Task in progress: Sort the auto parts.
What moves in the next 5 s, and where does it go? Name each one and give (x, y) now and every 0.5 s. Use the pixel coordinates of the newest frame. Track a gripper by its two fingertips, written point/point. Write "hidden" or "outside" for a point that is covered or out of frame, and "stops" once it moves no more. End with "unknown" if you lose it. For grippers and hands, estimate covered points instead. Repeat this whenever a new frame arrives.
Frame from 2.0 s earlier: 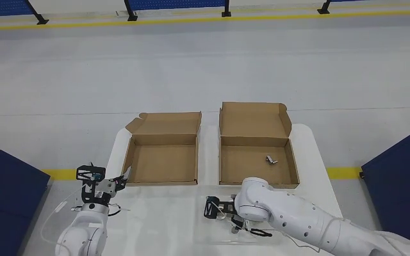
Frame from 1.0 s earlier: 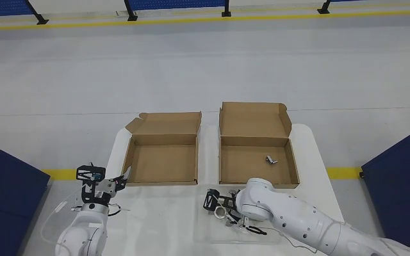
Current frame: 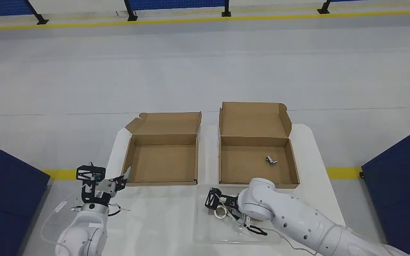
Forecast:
small silver bolt: hidden hidden hidden hidden hidden hidden (225, 204) (233, 193) (237, 188) (259, 174) (275, 168)
robot's right gripper: (229, 215)/(233, 203) (231, 209)/(231, 209) (234, 210)/(234, 210) (229, 209)/(229, 208) (232, 209)/(232, 208) (227, 201)/(227, 200) (226, 204)/(226, 204) (233, 195)/(233, 194) (240, 187)/(239, 186) (269, 168)/(268, 168) (277, 164)/(276, 164)

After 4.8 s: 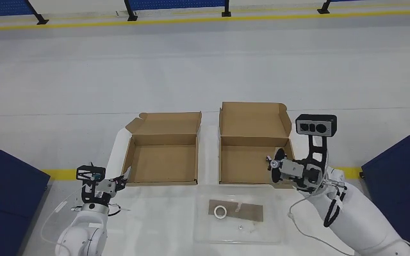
small silver bolt: (274, 164) (277, 175) (283, 185) (296, 186) (327, 165) (309, 171) (324, 167) (328, 168) (318, 172) (300, 174) (296, 174)
robot's right gripper: (278, 164)/(276, 164) (288, 178)/(286, 178) (283, 187)/(281, 187) (298, 186)/(296, 186) (334, 162)/(332, 163) (314, 170)/(311, 171) (329, 168)/(327, 169) (332, 168)/(330, 168) (319, 173)/(317, 174) (303, 174)/(301, 175) (299, 174)/(297, 174)

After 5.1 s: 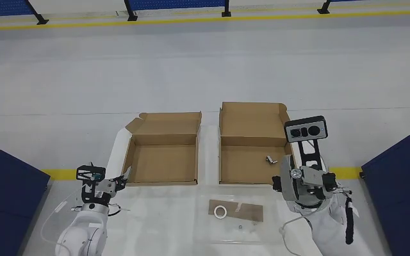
small silver bolt: (296, 173) (297, 167) (286, 167) (276, 175) (271, 179) (266, 172) (262, 163) (258, 154) hidden hidden hidden
robot's right gripper: (299, 174)/(297, 174) (302, 165)/(299, 165) (291, 166)/(289, 166) (278, 182)/(278, 182) (264, 179)/(264, 179) (266, 176)/(267, 176) (259, 158)/(259, 159) (255, 152)/(256, 152) (261, 152)/(262, 152) (258, 156)/(259, 156) (257, 158)/(257, 158)

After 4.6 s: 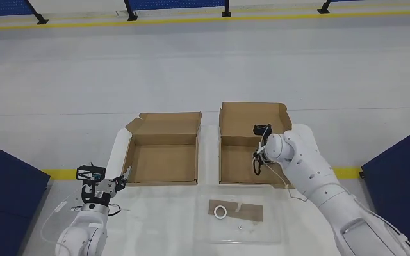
robot's right gripper: (257, 158)/(258, 159) (257, 158)/(257, 158) (253, 156)/(261, 157) (241, 151)/(268, 154) (237, 151)/(267, 151) (237, 179)/(266, 165) (236, 200)/(260, 174) (242, 225)/(262, 190) (241, 237)/(254, 198) (241, 238)/(254, 200) (239, 236)/(248, 207)

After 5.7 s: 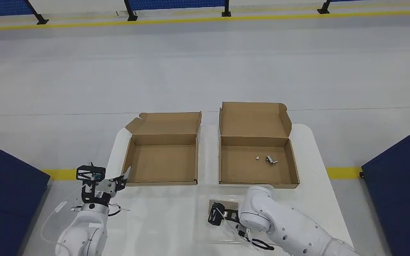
small silver bolt: hidden hidden hidden (242, 219) (240, 219) (251, 221) (270, 222) (289, 221) (311, 218) (343, 205) (335, 184)
robot's right gripper: (239, 233)/(242, 221) (239, 225)/(239, 224) (240, 222)/(240, 221) (240, 218)/(240, 217) (243, 222)/(243, 221) (252, 221)/(252, 220) (256, 226)/(256, 225) (299, 218)/(298, 218) (309, 221)/(307, 221) (351, 204)/(348, 204) (352, 193)/(350, 193)

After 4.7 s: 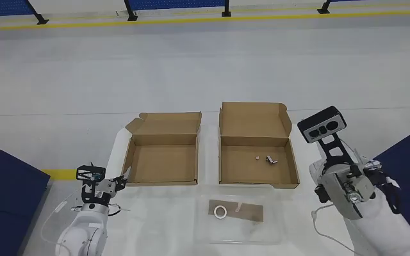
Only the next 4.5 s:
small silver bolt: (354, 198) (322, 174) (341, 164) (331, 171) (321, 177) (343, 184) (343, 186) (327, 193) (336, 192) (336, 192)
robot's right gripper: (358, 198)/(356, 198) (327, 175)/(325, 176) (344, 165)/(342, 166) (344, 169)/(342, 170) (319, 179)/(317, 180) (346, 186)/(344, 187) (349, 187)/(346, 188) (332, 194)/(329, 194) (341, 193)/(338, 194) (341, 193)/(338, 194)

